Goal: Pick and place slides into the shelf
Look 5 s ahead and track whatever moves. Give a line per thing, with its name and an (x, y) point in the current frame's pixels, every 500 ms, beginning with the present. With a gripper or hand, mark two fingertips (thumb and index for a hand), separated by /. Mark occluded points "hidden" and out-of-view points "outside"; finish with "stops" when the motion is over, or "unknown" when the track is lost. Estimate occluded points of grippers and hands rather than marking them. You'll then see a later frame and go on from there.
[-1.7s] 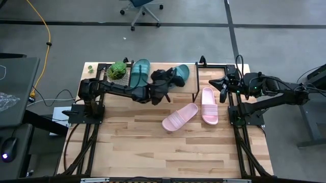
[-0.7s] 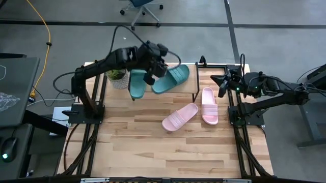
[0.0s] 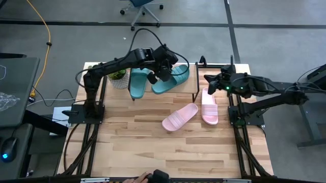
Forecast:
teal slide: (171, 79) (171, 79) (171, 79) (169, 78) (165, 78) (162, 77) (160, 77) (157, 77) (155, 77) (153, 77) (152, 77)
robot's left gripper: (172, 71)/(169, 74) (174, 74)/(172, 77) (174, 73)/(172, 75) (172, 71)/(172, 71) (166, 71)/(166, 71) (160, 69)/(160, 69) (156, 70)/(156, 70) (155, 70)/(155, 70) (152, 70)/(152, 70) (150, 70)/(150, 70) (149, 70)/(149, 70)
robot's right gripper: (203, 76)/(203, 76) (202, 76)/(202, 76) (202, 76)/(202, 76) (202, 76)/(202, 76) (202, 76)/(202, 76) (202, 76)/(202, 76) (201, 77)/(201, 77) (201, 77)/(201, 77) (201, 77)/(201, 77) (200, 78)/(200, 78) (197, 79)/(197, 79)

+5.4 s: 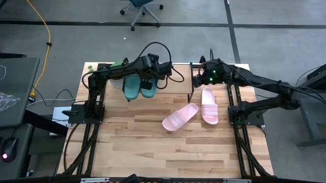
robot's left gripper: (149, 71)/(149, 71) (149, 71)/(149, 71) (148, 71)/(148, 71) (147, 71)/(147, 71) (148, 71)/(147, 72) (149, 70)/(148, 73) (151, 69)/(149, 75) (152, 72)/(151, 77) (158, 73)/(156, 79) (168, 70)/(168, 76) (166, 64)/(167, 70)

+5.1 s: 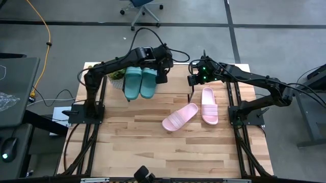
human hand: outside outside (137, 181)/(134, 177) (130, 180)/(128, 175) outside outside (129, 179)/(127, 172) (131, 179)/(129, 172) (134, 179)/(132, 174) outside outside
robot's left gripper: (166, 65)/(167, 71) (168, 67)/(168, 72) (165, 66)/(166, 71) (160, 62)/(161, 67) (166, 64)/(167, 69) (160, 64)/(160, 69) (159, 62)/(160, 67) (161, 60)/(162, 65) (167, 51)/(168, 57) (168, 81)/(166, 87) (164, 92)/(164, 95)
robot's right gripper: (189, 81)/(190, 81) (189, 81)/(190, 81) (189, 81)/(190, 81) (189, 81)/(190, 81) (189, 81)/(190, 81) (189, 81)/(190, 81) (189, 81)/(190, 81) (189, 81)/(190, 81) (188, 78)/(189, 78) (204, 83)/(205, 82) (211, 102)/(212, 101)

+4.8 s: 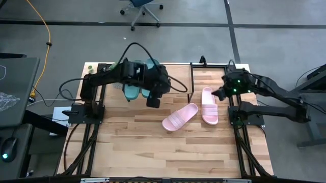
robot's left gripper: (166, 88)/(166, 92) (162, 100)/(162, 101) (157, 107)/(157, 107) (157, 106)/(157, 106) (161, 111)/(161, 111) (165, 121)/(165, 121) (160, 126)/(160, 126) (153, 136)/(153, 136) (149, 138)/(149, 138) (147, 140)/(147, 140) (147, 141)/(147, 141)
robot's right gripper: (211, 94)/(212, 94) (212, 107)/(212, 106) (211, 106)/(212, 104) (210, 105)/(211, 103) (209, 103)/(210, 102) (204, 102)/(204, 101) (196, 111)/(197, 110) (187, 115)/(188, 115) (181, 119)/(182, 118) stops

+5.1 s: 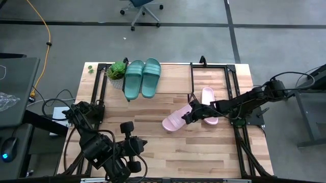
pink slide: (180, 117) (180, 117) (179, 118) (178, 119) (176, 120) (175, 120) (175, 119) (175, 118) (174, 118) (174, 115) (180, 103)
robot's right gripper: (181, 117)/(183, 116) (181, 119)/(183, 118) (181, 121)/(183, 121) (175, 126)/(177, 125) (169, 125)/(170, 124) (169, 120)/(171, 120) (169, 117)/(171, 117) (170, 116)/(170, 116) (170, 118)/(170, 118) (171, 115)/(171, 115) (181, 104)/(181, 104)

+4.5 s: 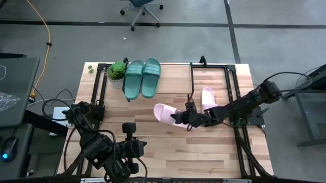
pink slide: (174, 115) (180, 103) (186, 90) (193, 77) (183, 73) (174, 70) (174, 69) (171, 72) (171, 72) (171, 74) (172, 76)
robot's left gripper: (146, 143)/(146, 143) (146, 138)/(146, 138) (149, 118)/(149, 118) (153, 90)/(153, 90) (146, 74)/(146, 74) (139, 70)/(139, 70) stops
robot's right gripper: (171, 115)/(171, 115) (181, 104)/(181, 104) (194, 88)/(194, 88) (195, 73)/(195, 73) (177, 64)/(177, 64) (174, 63)/(174, 63) (175, 63)/(175, 63) (171, 67)/(171, 67) (170, 66)/(170, 67) (170, 66)/(170, 68) (170, 68)/(170, 70)

